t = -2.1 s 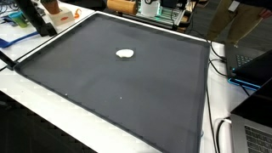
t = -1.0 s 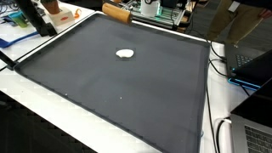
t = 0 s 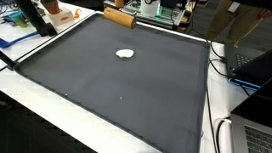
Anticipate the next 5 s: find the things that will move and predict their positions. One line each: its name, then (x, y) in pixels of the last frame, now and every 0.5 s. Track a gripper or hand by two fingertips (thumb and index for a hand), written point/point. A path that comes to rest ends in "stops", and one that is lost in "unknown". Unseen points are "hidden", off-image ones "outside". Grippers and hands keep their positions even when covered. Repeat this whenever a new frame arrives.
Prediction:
wooden dough roller: (120, 13) (121, 15) (121, 17) (119, 22) (117, 26) (119, 28) (119, 32) (118, 39) (117, 44) (118, 47) (118, 49)
gripper: outside outside outside outside outside outside/(116, 0) outside/(117, 5) (101, 11)/(113, 18) (101, 15)/(114, 21) (103, 24)/(115, 30) (103, 28)/(115, 34)

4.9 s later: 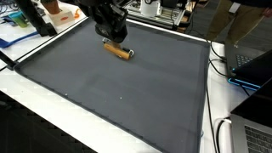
wooden dough roller: (117, 49) (119, 48) (121, 47) (122, 49) (122, 53) (121, 54) (120, 54) (119, 52) (120, 43) (122, 36) (119, 37)
human hand: (261, 14)/(264, 17) (261, 14)/(264, 17) (261, 14)/(264, 17) (261, 14)/(264, 17) (260, 14)/(263, 18) (258, 15)/(261, 19) (255, 17)/(258, 20) (252, 18)/(255, 22) (251, 17)/(254, 21) (257, 16)/(261, 19) outside
gripper: (102, 27)/(114, 33) (105, 29)/(117, 34) (107, 31)/(119, 35) (108, 31)/(120, 36) (108, 35)/(120, 39) (107, 39)/(120, 43) (103, 36)/(116, 41) (101, 23)/(113, 30) (102, 10)/(114, 16) (104, 3)/(117, 9) (104, 4)/(116, 10)

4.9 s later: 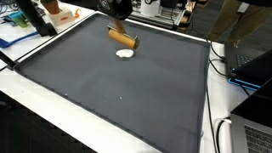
wooden dough roller: (122, 36) (109, 41) (107, 34) (118, 22) (121, 19) (116, 25) (115, 28) (115, 28) (117, 23) (117, 21) (119, 18)
gripper: (105, 3)/(117, 9) (90, 8)/(101, 14) (87, 0)/(98, 4) outside outside outside outside outside/(110, 0) outside outside outside

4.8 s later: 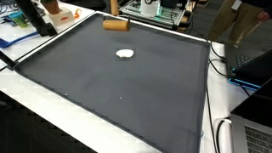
wooden dough roller: (116, 20) (123, 15) (131, 9) (131, 13) (127, 23) (126, 34) (130, 41) (131, 46) (128, 49) (124, 49) (119, 48)
human hand: (258, 17)/(261, 21) outside outside outside outside (260, 23)/(263, 27) stops
gripper: outside outside outside outside outside (117, 4)/(117, 8) (121, 11)/(121, 16) (122, 23)/(120, 29) (123, 26)/(121, 32) (116, 25)/(114, 31) (109, 24)/(106, 31)

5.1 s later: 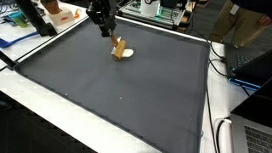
wooden dough roller: (118, 48) (121, 48) (123, 48) (128, 44) (128, 28) (128, 23) (129, 33) (128, 43) (126, 45) (124, 47) (121, 50)
gripper: (109, 25)/(106, 31) (110, 25)/(110, 31) (111, 26)/(112, 32) (121, 28)/(124, 35) outside/(118, 4) outside (116, 10)/(123, 14) (116, 24)/(123, 28) (114, 28)/(122, 32) (112, 29)/(119, 33) (108, 31)/(115, 35)

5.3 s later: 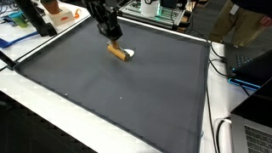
wooden dough roller: (117, 51) (108, 26) (122, 20) (125, 16) (127, 12) (128, 12) (125, 18) (122, 21) (121, 23) (123, 24) (125, 25)
human hand: (260, 22)/(264, 26) (259, 23)/(262, 28) (256, 25)/(258, 30) outside outside outside (259, 14)/(263, 18) (260, 14)/(264, 18) (260, 14)/(263, 18) (258, 15)/(262, 19) (257, 16)/(261, 19)
gripper: (104, 28)/(112, 33) outside outside outside outside outside outside outside outside outside outside

